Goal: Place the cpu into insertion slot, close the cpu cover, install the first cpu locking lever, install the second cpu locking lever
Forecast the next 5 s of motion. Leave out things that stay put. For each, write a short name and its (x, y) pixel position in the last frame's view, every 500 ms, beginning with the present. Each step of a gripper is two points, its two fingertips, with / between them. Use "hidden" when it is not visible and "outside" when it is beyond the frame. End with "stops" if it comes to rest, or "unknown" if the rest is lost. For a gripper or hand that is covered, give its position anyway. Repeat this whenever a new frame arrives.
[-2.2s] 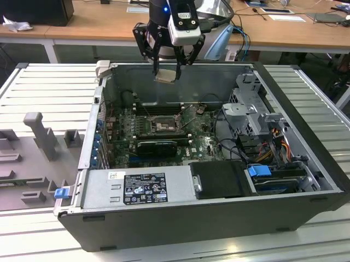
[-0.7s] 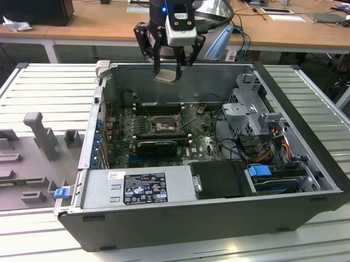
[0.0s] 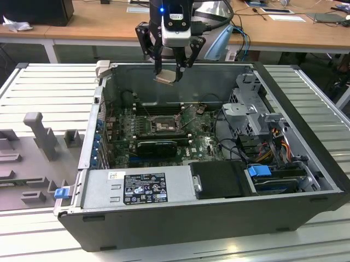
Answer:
gripper: (177, 80)/(160, 74) (177, 81)/(160, 75) (177, 82)/(162, 75) (177, 83)/(163, 75) (177, 84)/(164, 76) (177, 85)/(164, 77) (177, 86)/(164, 78) stops

